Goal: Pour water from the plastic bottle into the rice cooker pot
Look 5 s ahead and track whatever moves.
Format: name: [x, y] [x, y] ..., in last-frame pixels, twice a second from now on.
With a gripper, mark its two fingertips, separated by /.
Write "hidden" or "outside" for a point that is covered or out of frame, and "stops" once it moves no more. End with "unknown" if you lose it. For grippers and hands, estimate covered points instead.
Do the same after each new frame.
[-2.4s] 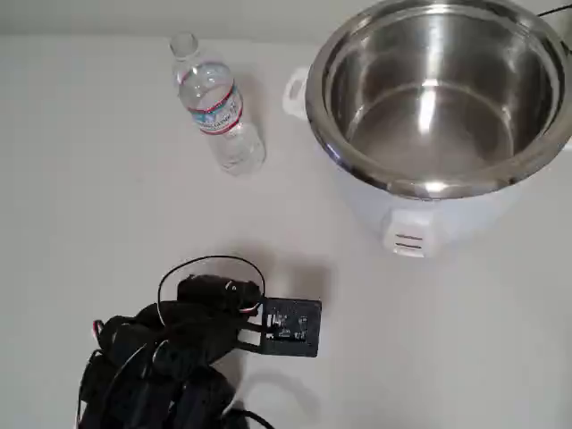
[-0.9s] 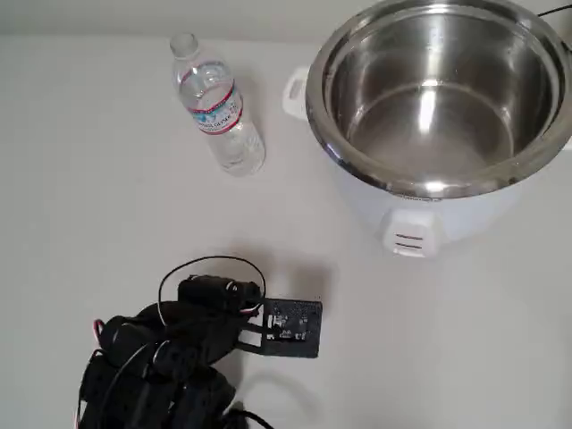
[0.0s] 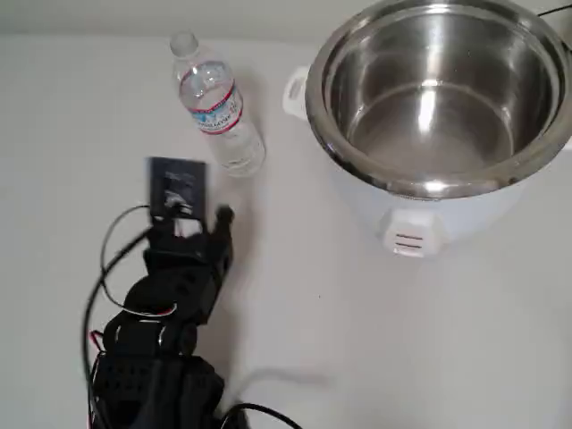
clear plastic water bottle: [217, 109] [217, 109] [218, 103] [223, 73] [227, 43] [282, 13] hidden [354, 2] [357, 3] [362, 5] [366, 7]
gripper: [220, 193]/[176, 189] [236, 134]/[162, 129] [254, 110]/[186, 107] [262, 95]/[230, 93] [242, 43]/[211, 36] outside outside outside outside outside outside

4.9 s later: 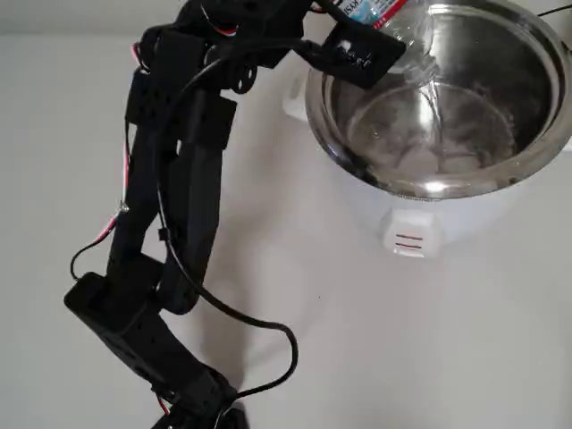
clear plastic water bottle: [366, 7] [366, 8] [366, 9] [365, 10] [354, 4] hidden hidden [181, 83] [207, 106] [235, 95] [235, 99]
gripper: outside outside outside outside outside outside outside [189, 77]/[157, 75] [233, 127]/[204, 126] [272, 108]/[222, 108] [276, 111]/[215, 110]

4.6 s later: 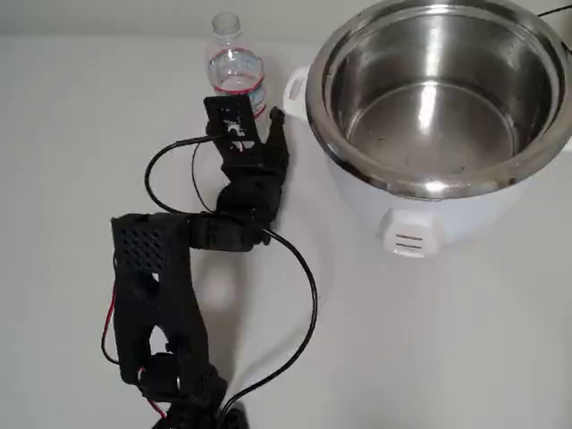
clear plastic water bottle: [240, 90] [233, 101] [229, 106] [225, 111] stops
gripper: [275, 106]/[219, 106] [270, 111]/[208, 110] [260, 116]/[194, 112] [261, 124]/[189, 111] [255, 164]/[194, 113] [250, 257]/[249, 246] [259, 302]/[259, 302] stops

